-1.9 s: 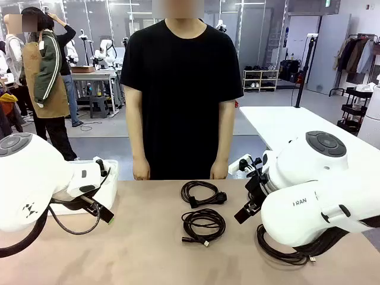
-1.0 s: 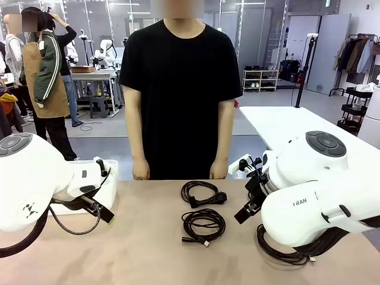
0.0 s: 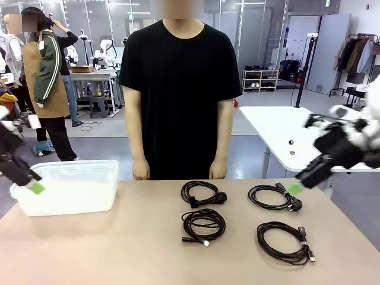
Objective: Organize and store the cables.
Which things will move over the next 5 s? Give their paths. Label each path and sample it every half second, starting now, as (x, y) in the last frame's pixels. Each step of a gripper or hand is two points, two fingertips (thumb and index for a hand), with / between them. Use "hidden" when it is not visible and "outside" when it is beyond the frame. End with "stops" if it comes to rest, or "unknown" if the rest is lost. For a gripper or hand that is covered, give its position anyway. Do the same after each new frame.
black power cord with strap: (203, 194) (203, 194) (203, 194) (203, 194) (203, 194) (202, 193) (199, 185) (194, 147) (194, 132) (214, 122) (248, 116)
hand on the left: (148, 178)/(144, 182) (148, 178)/(144, 182) (149, 178)/(145, 182) (151, 178)/(147, 182) (153, 176)/(150, 181) (156, 174)/(153, 179) (166, 168)/(164, 174) (194, 138)/(197, 148) (201, 130)/(201, 136) (224, 121)/(224, 129) (261, 113)/(261, 122)
hand on the right: (210, 178)/(214, 182) (210, 178)/(214, 182) (210, 178)/(214, 182) (209, 178)/(214, 181) (208, 178)/(213, 184) (206, 196)/(210, 202) (205, 186)/(209, 192) (200, 142)/(202, 152) (198, 123)/(202, 131) (218, 112)/(224, 120) (252, 105)/(258, 109)
robot's left gripper: (45, 193)/(43, 182) outside outside stops
robot's right gripper: (293, 180)/(285, 192) (364, 200)/(362, 210) outside outside outside outside outside outside outside (333, 171)/(316, 173) (314, 178)/(293, 179)

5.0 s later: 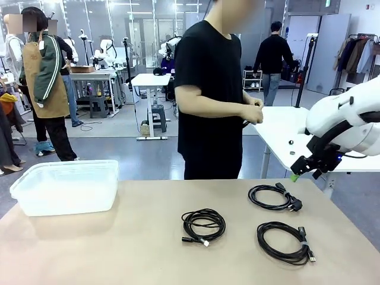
black power cord with strap: (248, 116) (259, 116) (261, 117) (250, 117) (239, 118) (208, 127) (190, 133) (189, 130) (192, 124) stops
black power cord with grey tie: (274, 197) (274, 197) (274, 197) (274, 197) (274, 197) (274, 197) (274, 197) (274, 197) (275, 192) (275, 184) (263, 179)
small dark cable tie: (291, 142) (290, 143) (282, 138) (262, 125) (242, 112) (206, 122) (184, 128) (183, 126) (189, 118) (193, 115) (194, 116)
hand on the left: (261, 113)/(261, 122) (280, 133)/(284, 135) (283, 139)/(287, 139) (262, 124)/(263, 128) (240, 110)/(239, 117) (206, 117)/(204, 123) (184, 122)/(183, 127) (184, 118)/(183, 123) (189, 119)/(194, 124) (193, 114)/(192, 122) (190, 112)/(191, 117)
hand on the right: (252, 105)/(258, 109) (260, 106)/(266, 111) (260, 106)/(266, 112) (250, 105)/(256, 112) (240, 105)/(245, 112) (207, 112)/(210, 118) (185, 119)/(187, 125) (186, 116)/(187, 123) (192, 109)/(194, 115) (197, 108)/(199, 114) (197, 111)/(199, 116)
robot's right gripper: (314, 178)/(293, 179) (315, 179)/(294, 180) (312, 181)/(291, 181) (298, 184)/(278, 184) (300, 186)/(278, 186) (299, 194)/(278, 193) (288, 197)/(286, 197) (288, 196)/(287, 196) (289, 191)/(285, 191) (290, 176)/(286, 176) (283, 172)/(279, 172)

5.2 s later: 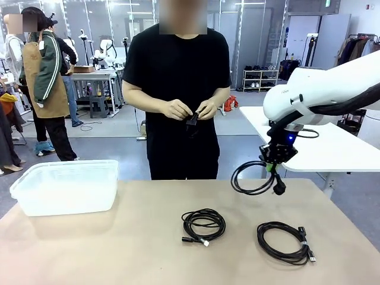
black power cord with strap: (192, 123) (190, 121) (197, 116) (214, 108) (220, 112) (226, 113) (224, 116) (222, 122) (216, 115) stops
black power cord with grey tie: (257, 178) (219, 178) (183, 185) (156, 200) (151, 208) (154, 212) stops
small dark cable tie: (194, 116) (193, 113) (197, 112) hidden hidden hidden hidden hidden (220, 111) stops
hand on the left: (188, 112)/(192, 115) (186, 113)/(195, 110) (193, 110)/(201, 107) (203, 107)/(211, 102) (215, 109)/(222, 107) (222, 109)/(229, 107) (219, 112)/(226, 113) (218, 117)/(221, 123) (214, 111)/(216, 116) (208, 110)/(214, 111) (213, 109)/(222, 108)
hand on the right: (197, 112)/(199, 117) (196, 108)/(196, 115) (203, 105)/(204, 112) (218, 100)/(219, 107) (221, 106)/(223, 111) (227, 106)/(229, 112) (225, 109)/(229, 114) (228, 114)/(231, 121) (223, 109)/(225, 117) (221, 107)/(223, 115) (223, 107)/(223, 114)
robot's right gripper: (273, 170)/(269, 170) (237, 169)/(233, 168) (199, 177)/(195, 177) (173, 190)/(169, 189) (167, 200)/(163, 199) (178, 201)/(159, 196) (181, 195)/(161, 190) (212, 180)/(192, 178) (270, 173)/(254, 175) (323, 175)/(312, 181) (347, 188)/(346, 199)

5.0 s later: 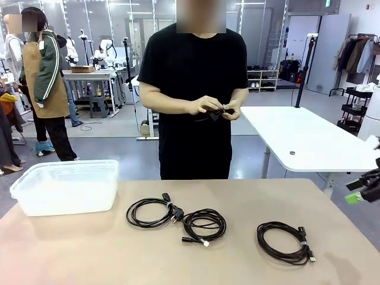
black power cord with strap: (214, 115) (219, 118) (224, 124) (230, 129) (242, 128) (238, 129) (241, 131) (252, 154) (263, 177) (274, 200) (275, 202)
small dark cable tie: (221, 111) (225, 115) (227, 121) (232, 126) (244, 126) (241, 126) (244, 129) (248, 152) (252, 175) (256, 198) (256, 200)
hand on the left: (213, 109)/(222, 108) (220, 112)/(225, 114) (224, 119)/(225, 125) (227, 126)/(226, 134) (239, 124)/(238, 134) (234, 124)/(231, 132) (236, 126)/(233, 134) (219, 135)/(216, 142) (201, 144)/(199, 151) (184, 153)/(181, 159) (183, 152)/(180, 158)
hand on the right: (223, 107)/(223, 114) (225, 110)/(225, 117) (228, 116)/(230, 124) (236, 123)/(239, 131) (251, 123)/(252, 130) (249, 124)/(250, 130) (250, 126)/(251, 135) (260, 150)/(267, 158) (271, 174)/(283, 181) (281, 198)/(299, 204) (271, 197)/(281, 200)
robot's left gripper: outside (22, 189)/(14, 182) (98, 187)/(80, 181) (154, 199)/(132, 191) (157, 199)/(136, 192) (157, 198)/(134, 193) (169, 187)/(143, 192) (179, 185)/(157, 194) (179, 194)/(159, 203) (178, 199)/(158, 207) (170, 205)/(166, 207)
robot's right gripper: (347, 188)/(346, 199) (356, 193)/(359, 208) stops

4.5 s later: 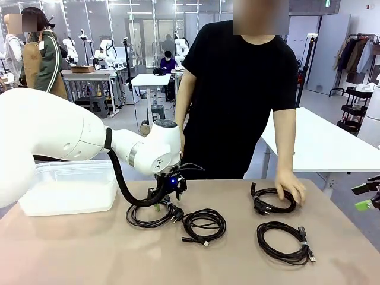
black power cord with grey tie: (154, 212) (153, 213) (153, 213) (149, 199) (141, 178) (141, 179) (134, 170) (92, 164) (66, 166) (63, 180) (71, 194)
hand on the left: (184, 153)/(181, 159) (183, 152)/(180, 158) (184, 151)/(181, 158) (192, 160)/(188, 166) (199, 173)/(195, 178) (185, 177)/(181, 182) (170, 176)/(166, 182) (176, 176)/(172, 180) (182, 174)/(179, 178) (189, 170)/(187, 176) (203, 170)/(203, 176)
hand on the right: (281, 198)/(299, 204) (271, 197)/(281, 200) (260, 193)/(265, 195) (254, 177)/(258, 183) (251, 162)/(251, 168) (235, 164)/(236, 170) (235, 164)/(237, 170) (238, 170)/(240, 175) (243, 174)/(246, 178) (252, 176)/(256, 180) (247, 176)/(251, 180)
robot's left gripper: (178, 199)/(158, 207) (170, 205)/(166, 207) (170, 204)/(165, 206) (167, 190)/(163, 191) (161, 168)/(157, 169) (161, 171)/(157, 172) (154, 161)/(150, 162) (110, 145)/(106, 145) (84, 158)/(80, 158) (86, 170)/(74, 172) (87, 169)/(69, 171)

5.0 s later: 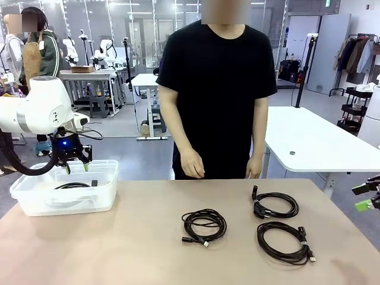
coiled black USB cable: (204, 226) (209, 216) (214, 205) (214, 168) (219, 141) (220, 122) (214, 119) (208, 116) (211, 120) (215, 121) (219, 122)
hand on the left: (203, 170)/(203, 176) (207, 189)/(205, 197) (211, 207)/(207, 217) (211, 169)/(207, 175) (219, 139)/(217, 146) (225, 121)/(224, 128) (216, 117)/(218, 123) (208, 112)/(212, 118) (212, 119)/(216, 125) (216, 120)/(221, 126) (224, 121)/(228, 127)
hand on the right: (247, 176)/(251, 180) (243, 170)/(244, 175) (239, 163)/(237, 169) (241, 162)/(242, 169) (224, 134)/(225, 148) (228, 121)/(226, 126) (221, 117)/(221, 123) (213, 112)/(216, 120) (218, 118)/(219, 125) (225, 121)/(225, 128) (249, 135)/(253, 141)
robot's left gripper: (87, 169)/(69, 171) (90, 165)/(65, 168) (90, 165)/(65, 169) (90, 165)/(65, 169) (87, 155)/(64, 155) (46, 170)/(28, 165) (8, 202)/outside (5, 207)/outside stops
robot's right gripper: (354, 193)/(357, 207) (354, 193)/(357, 207) (354, 193)/(357, 207) (354, 193)/(357, 207) (354, 193)/(357, 207) (353, 193)/(357, 207) (353, 193)/(357, 207) (353, 193)/(357, 207) (353, 193)/(357, 207) (331, 186)/(333, 199) (276, 182)/(267, 190)

